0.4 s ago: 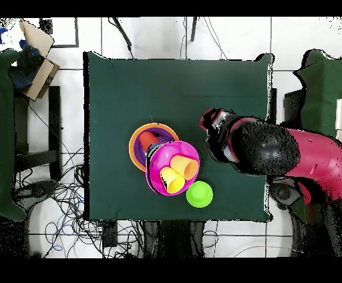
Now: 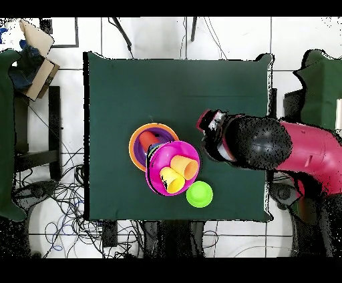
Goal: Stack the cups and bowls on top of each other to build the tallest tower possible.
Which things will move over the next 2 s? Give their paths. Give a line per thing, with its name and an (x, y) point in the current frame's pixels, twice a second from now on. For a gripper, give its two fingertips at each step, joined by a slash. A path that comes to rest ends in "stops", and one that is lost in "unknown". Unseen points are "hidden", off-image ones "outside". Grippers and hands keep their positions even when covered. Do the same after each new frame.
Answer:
gripper: (212, 119)/(223, 127) (226, 125)/(236, 133) (242, 131)/(252, 140) (244, 137)/(252, 145) (230, 141)/(238, 148)

